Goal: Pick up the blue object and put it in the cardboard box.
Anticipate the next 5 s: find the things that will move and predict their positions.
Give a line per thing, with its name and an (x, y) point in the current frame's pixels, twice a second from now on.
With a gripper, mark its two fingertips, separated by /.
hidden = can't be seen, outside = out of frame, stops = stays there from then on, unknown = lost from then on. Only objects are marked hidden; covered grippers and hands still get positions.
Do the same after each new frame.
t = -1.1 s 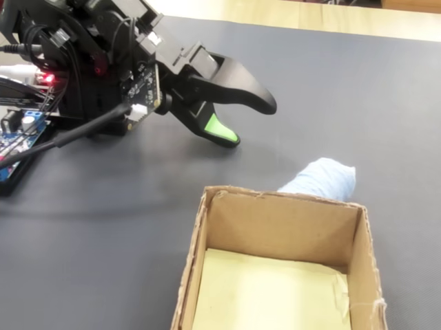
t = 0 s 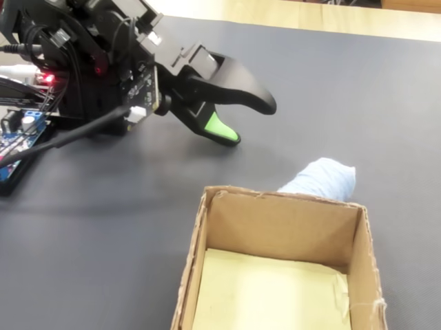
light blue yarn spool: (318, 189) (318, 189) (318, 189) (322, 193) (327, 197) (325, 161) (321, 170) (314, 223) (303, 273) (297, 303) (297, 303)
black robot gripper: (273, 110)/(238, 142) (274, 110)/(238, 142) (315, 113)/(274, 133) (330, 148)/(293, 158) (340, 191)/(308, 191) (340, 162)/(310, 169) (333, 169)/(305, 173) (331, 183)/(305, 188) (334, 164)/(308, 182) (338, 118)/(310, 155) (321, 78)/(290, 124)

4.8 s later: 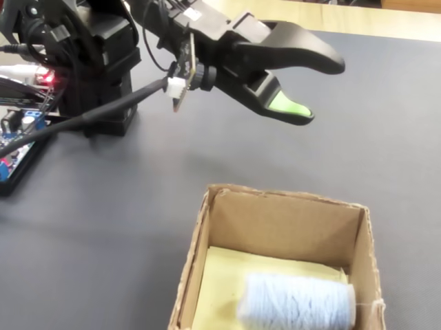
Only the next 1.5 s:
black robot gripper: (341, 68)/(311, 118) (290, 92)/(260, 133) (280, 102)/(246, 139) (274, 108)/(238, 143)

